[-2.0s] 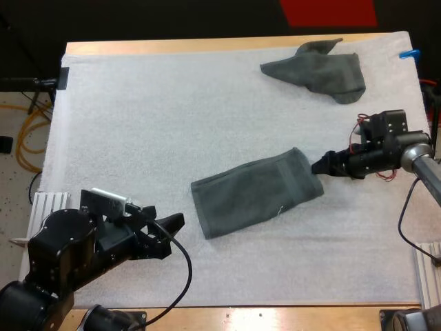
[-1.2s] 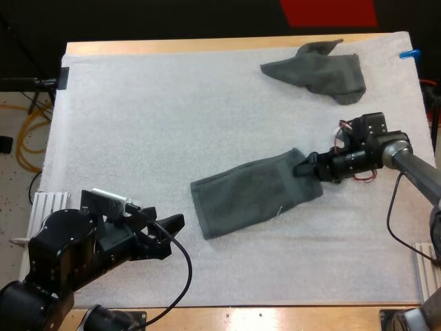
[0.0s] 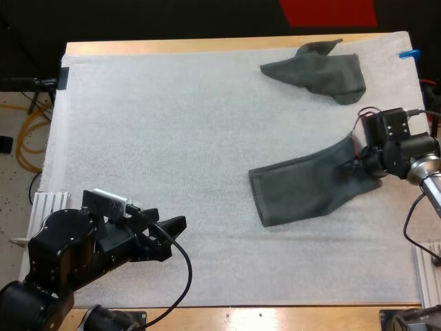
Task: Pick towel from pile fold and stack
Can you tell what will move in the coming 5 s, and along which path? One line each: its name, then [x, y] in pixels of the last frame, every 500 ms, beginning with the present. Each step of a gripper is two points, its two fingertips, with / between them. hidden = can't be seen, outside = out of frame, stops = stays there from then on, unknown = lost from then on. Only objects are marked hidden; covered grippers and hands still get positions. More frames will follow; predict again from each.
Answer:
dark grey towel: [313, 184] [296, 191] [288, 192] [286, 192] [286, 194] stops
robot's left gripper: [160, 216]/[183, 220] [161, 217]/[183, 220] [161, 217]/[184, 221] [161, 217]/[184, 221] [161, 217]/[184, 221] [161, 217]/[184, 221] [161, 217]/[184, 221] [186, 185]/[210, 185] [243, 184]/[269, 176] [257, 198]/[280, 183] [269, 201]/[291, 185]
robot's right gripper: [366, 163]/[367, 163] [303, 184]/[303, 183] [280, 185]/[281, 185] [260, 189]/[277, 182] [260, 196]/[281, 188] [246, 235]/[266, 222] [260, 205]/[283, 186] [305, 201]/[334, 179] [332, 220]/[363, 197] [334, 223]/[366, 200] [334, 223]/[366, 200]

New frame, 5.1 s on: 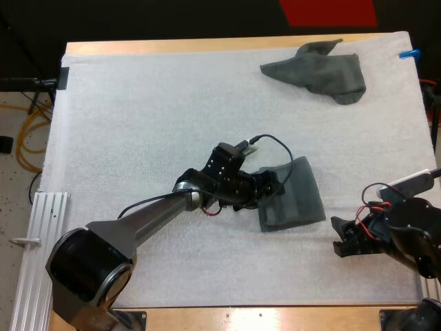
dark grey towel: [288, 195] [289, 194] [286, 196] [218, 187] [148, 183] [121, 184] [114, 185] stops
robot's left gripper: [270, 202]/[292, 186] [279, 194]/[282, 192] [275, 194]/[277, 194] [214, 167]/[215, 167] [129, 164]/[131, 164] [105, 166]/[107, 166] [79, 162]/[100, 166] [91, 165]/[113, 163] [108, 195]/[128, 192] [103, 181]/[123, 177] [91, 147]/[115, 145]
robot's right gripper: [334, 223]/[366, 200] [334, 223]/[366, 200] [334, 223]/[366, 200] [335, 222]/[367, 199] [335, 222]/[367, 199] [317, 218]/[346, 193] [314, 222]/[341, 196] [314, 222]/[341, 196] [311, 217]/[338, 191] [311, 217]/[338, 192] [300, 209]/[328, 186]

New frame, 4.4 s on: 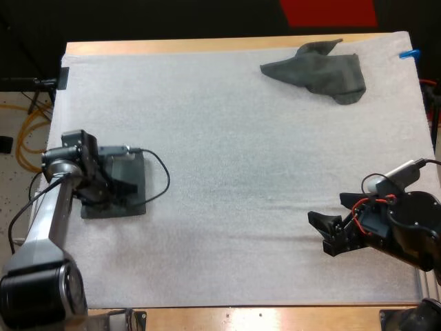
robot's left gripper: [107, 192]/[127, 189] [86, 149]/[110, 147] [102, 146]/[127, 147] [94, 152]/[120, 154] [68, 180]/[99, 182] [61, 258]/[94, 261] [77, 286]/[106, 289] [74, 250]/[104, 252] [93, 250]/[120, 251] [92, 228]/[119, 229] [99, 225]/[125, 227]
robot's right gripper: [311, 217]/[338, 191] [306, 212]/[334, 188] [301, 177]/[330, 158] [383, 158]/[421, 147] [415, 190]/outside [431, 238]/outside [419, 264]/outside [423, 231]/outside [408, 227]/outside [404, 234]/outside [404, 234]/outside

